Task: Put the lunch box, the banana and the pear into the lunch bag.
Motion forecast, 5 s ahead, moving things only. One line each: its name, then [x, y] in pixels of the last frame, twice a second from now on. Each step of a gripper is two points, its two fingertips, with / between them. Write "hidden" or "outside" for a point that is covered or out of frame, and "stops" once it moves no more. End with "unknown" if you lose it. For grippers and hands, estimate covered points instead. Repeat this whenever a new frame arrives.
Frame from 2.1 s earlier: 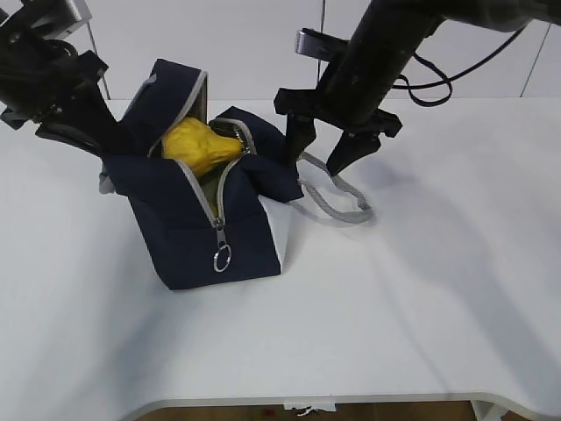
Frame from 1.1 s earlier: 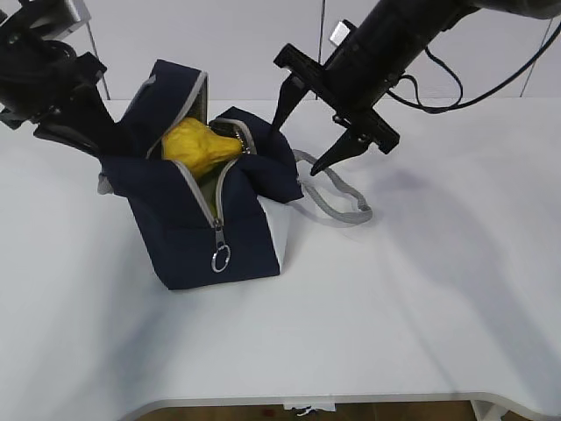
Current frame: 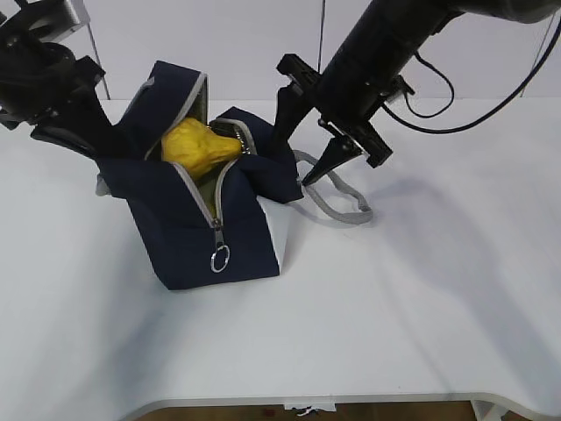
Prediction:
navy lunch bag: [203, 182] [200, 183] [200, 183] [202, 182] [210, 173] [217, 165] [224, 160] [235, 153] [252, 144] [265, 147] [267, 153]
yellow pear: [198, 146] [204, 151] [228, 155] [234, 160] [233, 156] [229, 147] [238, 139] [249, 132] hidden hidden hidden
yellow banana: [198, 186] [193, 186] [190, 179] [193, 175] hidden hidden hidden hidden hidden hidden hidden
robot's left gripper: [118, 159]/[119, 158] [114, 160]/[115, 160] [113, 161]/[114, 160] [113, 161]/[114, 160] [129, 150]/[130, 150] [144, 136]/[145, 136] [144, 136]/[145, 135] [165, 111]/[165, 110] [212, 73]/[213, 72] [228, 73]/[229, 72] [222, 83]/[239, 63]
robot's right gripper: [277, 146]/[307, 178] [255, 168]/[283, 199] [257, 168]/[280, 195] [280, 182]/[288, 189] [301, 150]/[304, 151] [295, 119]/[298, 120] [290, 106]/[294, 107] [285, 72]/[288, 72] [289, 60]/[292, 61] [296, 55]/[299, 55] [292, 55]/[301, 56]

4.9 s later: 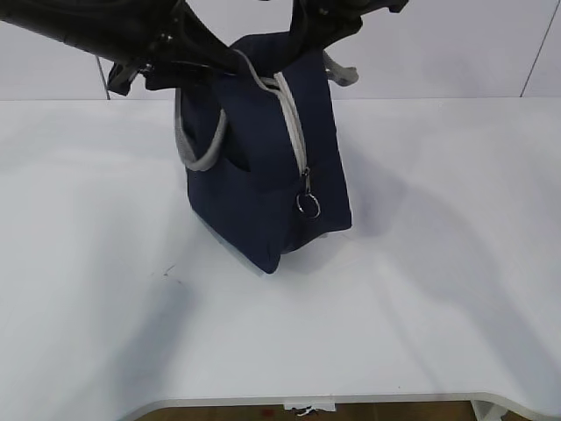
navy lunch bag: [266, 149] [277, 165] [286, 173] stops
robot's left gripper: [225, 78]/[235, 66] [211, 112]/[232, 88] [177, 102]/[197, 76] [72, 132]/[102, 126] [17, 82]/[50, 77] stops
robot's right gripper: [295, 56]/[299, 56] [276, 40]/[318, 43] outside [411, 22]/[464, 20] [449, 140]/[497, 121] [416, 170]/[461, 149] [427, 223]/[472, 202] [388, 279]/[418, 259] [355, 291]/[382, 273] [345, 276]/[373, 261] [348, 272]/[369, 262]

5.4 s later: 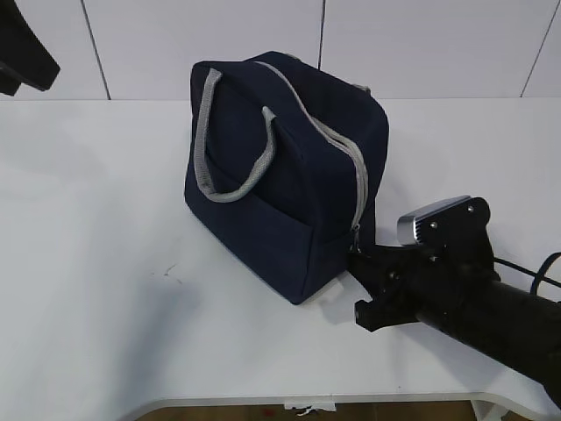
navy lunch bag: [286, 173] [285, 172] [283, 170] [285, 172] [277, 161] [274, 155] [273, 149] [273, 147] [252, 153] stops
robot's left gripper: [18, 82]/[48, 77] [23, 81]/[50, 76] [23, 81]/[50, 76] [23, 81]/[50, 76] [24, 81]/[50, 76] [24, 81]/[50, 76] [24, 81]/[50, 76] [24, 82]/[49, 77] [21, 83]/[46, 78] [85, 158]/[109, 159] [151, 122]/[186, 115]
robot's right gripper: [349, 264]/[363, 257] [356, 261]/[356, 261] [358, 249]/[358, 249] [366, 222]/[366, 222] [372, 190]/[372, 190] [355, 126]/[355, 126] [350, 34]/[350, 34] [326, 37]/[326, 37] [266, 10]/[266, 10] [242, 0]/[242, 0] [242, 8]/[242, 8]

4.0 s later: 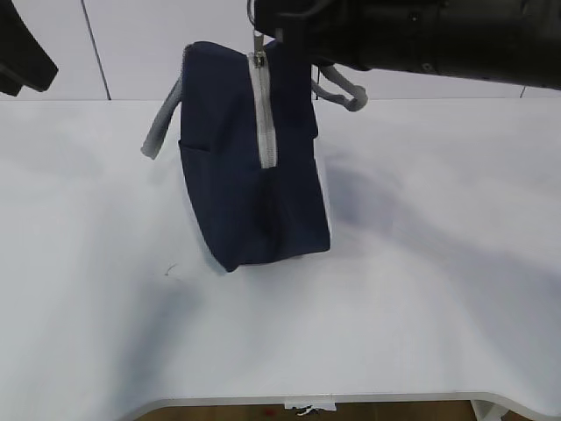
navy lunch bag: [252, 153] [251, 154] [250, 155] [248, 155] [248, 158] [242, 165] [213, 186] [200, 189] [187, 193] [175, 200] [173, 210]
robot's left gripper: [21, 83]/[46, 78] [85, 158]/[109, 159] [151, 122]/[186, 115] [167, 157]/[200, 151] [197, 154]/[225, 150] [204, 173]/[204, 173] [146, 196]/[146, 196] [121, 204]/[121, 204] [102, 193]/[102, 193] [84, 190]/[84, 190] [73, 216]/[73, 216]
robot's right gripper: [266, 10]/[266, 10] [242, 0]/[242, 0] [242, 8]/[242, 8] [246, 12]/[246, 12] [246, 12]/[246, 12] [246, 14]/[246, 14] [269, 28]/[269, 28] [285, 6]/[285, 6] [297, 33]/[297, 33] [289, 36]/[289, 36] [296, 55]/[296, 55]

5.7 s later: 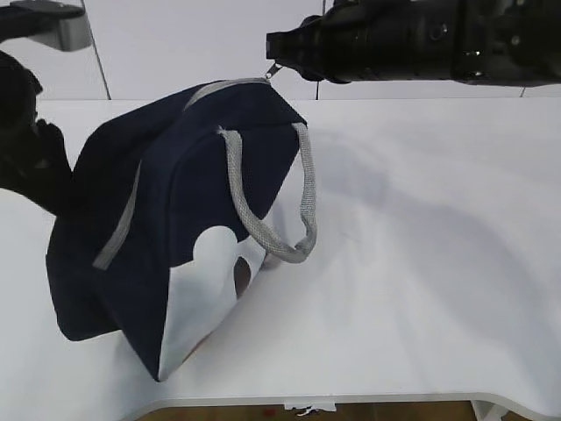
navy lunch bag: [173, 221] [170, 233] [169, 235] [169, 236] [167, 241] [170, 231] [176, 207] [176, 199] [170, 191] [164, 182] [164, 179]
robot's left gripper: [62, 205]/[73, 214] [71, 124]/[107, 134] [138, 132]/[174, 136] [177, 118]/[214, 118] [190, 142]/[206, 145] [197, 115]/[198, 115] [195, 106]/[196, 107] [197, 100]/[198, 100] [184, 79]/[185, 80] [169, 57]/[169, 58] [179, 62]/[179, 63]
robot's right gripper: [286, 51]/[286, 51] [264, 79]/[264, 79] [259, 89]/[259, 89] [259, 90]/[259, 90] [259, 93]/[259, 93] [265, 70]/[265, 70] [269, 34]/[269, 34] [287, 31]/[287, 31] [302, 64]/[302, 64] [295, 113]/[295, 113] [297, 112]/[297, 112]

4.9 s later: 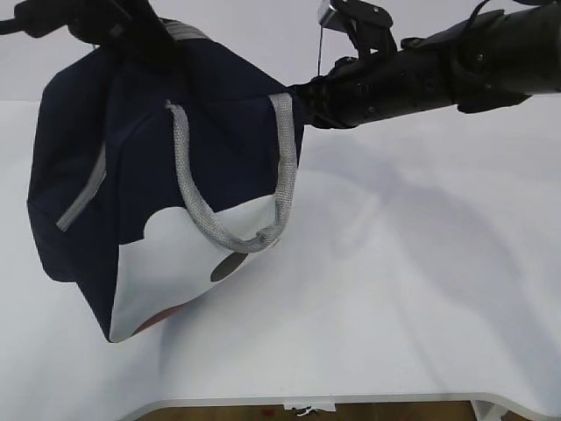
navy lunch bag: [160, 175] [179, 190] [189, 205] [187, 219] [184, 226] stops
robot's left gripper: [170, 56]/[170, 57] [204, 89]/[205, 90] [210, 102]/[210, 102] [197, 124]/[198, 125] [149, 120]/[170, 136] [82, 54]/[112, 67] outside outside stops
robot's right gripper: [295, 113]/[295, 113] [301, 109]/[303, 110] [291, 90]/[319, 89] [297, 36]/[328, 33] [326, 12]/[360, 7] [359, 1]/outside outside [397, 28]/[434, 17] outside [479, 34]/[522, 22] outside

